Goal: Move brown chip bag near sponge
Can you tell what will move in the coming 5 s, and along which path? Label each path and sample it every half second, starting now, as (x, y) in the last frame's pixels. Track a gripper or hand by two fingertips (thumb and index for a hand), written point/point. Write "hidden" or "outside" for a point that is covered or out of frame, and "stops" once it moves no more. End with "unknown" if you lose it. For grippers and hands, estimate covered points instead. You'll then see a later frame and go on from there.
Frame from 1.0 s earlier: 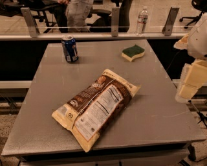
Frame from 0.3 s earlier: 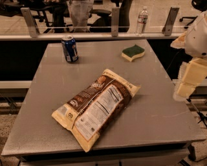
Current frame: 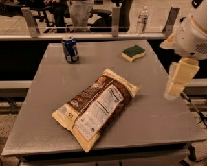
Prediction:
brown chip bag: (97, 107) (97, 107) (97, 107) (97, 107) (97, 107) (98, 106) (100, 103) (103, 100) (112, 91) (122, 82) (125, 77)
robot gripper: (169, 98)/(161, 46) (152, 100)/(141, 51) (137, 104)/(124, 59) (132, 105)/(118, 63) (127, 106)/(113, 68) (123, 104)/(111, 73) (124, 97)/(116, 77) (125, 90)/(121, 81) (132, 80)/(130, 75) (141, 71)/(139, 67) (144, 67)/(143, 63)
human hand: (59, 2)/(54, 3) (56, 2)/(51, 3) (57, 1)/(52, 2) (56, 1)/(52, 2) (56, 1)/(52, 3) (56, 1)/(52, 3) (56, 1)/(52, 3) (56, 2)/(52, 3) (56, 2)/(52, 3) (56, 1)/(52, 3) (65, 3)/(61, 5)

